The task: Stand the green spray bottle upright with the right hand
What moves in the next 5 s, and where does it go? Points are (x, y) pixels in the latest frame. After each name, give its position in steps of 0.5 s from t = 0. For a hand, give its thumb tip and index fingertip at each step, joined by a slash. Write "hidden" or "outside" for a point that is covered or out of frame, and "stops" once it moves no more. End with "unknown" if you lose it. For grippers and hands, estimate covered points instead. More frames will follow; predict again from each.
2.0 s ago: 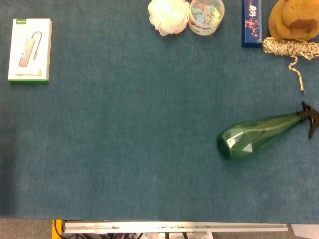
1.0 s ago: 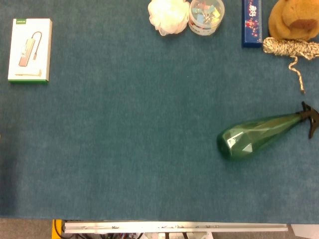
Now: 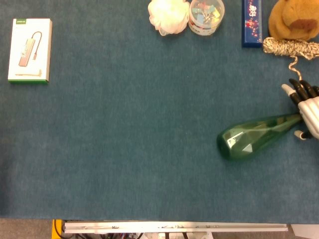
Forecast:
green spray bottle: (261, 133) (261, 133) (259, 131) (259, 131) (249, 130) (240, 137) (241, 136) (241, 136) (241, 136) (243, 133) (248, 127)
right robot hand: (295, 132)/(283, 85) (289, 123)/(274, 77) (278, 105)/(263, 59) (259, 98)/(243, 54) (233, 98)/(216, 55) (216, 110)/(195, 69) (226, 111)/(203, 69) (228, 138)/(201, 96) (232, 157)/(201, 117) (251, 154)/(221, 115) (277, 139)/(250, 97)

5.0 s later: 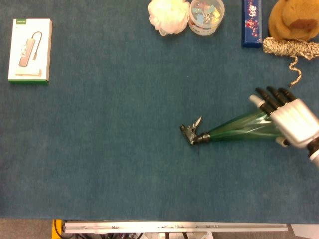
green spray bottle: (248, 127) (253, 122) (253, 122) (253, 122) (254, 123) (256, 125) (257, 119) (245, 103) (249, 95) (252, 95) (258, 95)
right robot hand: (277, 139)/(250, 97) (282, 134)/(259, 89) (267, 142)/(236, 101) (254, 145)/(220, 109) (252, 143)/(223, 111) (251, 142)/(227, 114) (249, 136)/(233, 107) (237, 120)/(232, 92) (233, 112)/(239, 80) (237, 109)/(245, 80) (243, 108)/(253, 80)

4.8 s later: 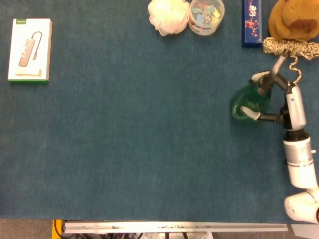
green spray bottle: (256, 95) (260, 96) (263, 98) (267, 96) (270, 93) (274, 92) (276, 91) (270, 92) stops
right robot hand: (241, 108)/(251, 79) (246, 108)/(256, 80) (249, 110)/(265, 73) (255, 113)/(281, 62) (272, 110)/(299, 64) (285, 108)/(312, 63) (286, 108)/(315, 61) (285, 108)/(316, 61) (291, 109)/(318, 62) outside outside

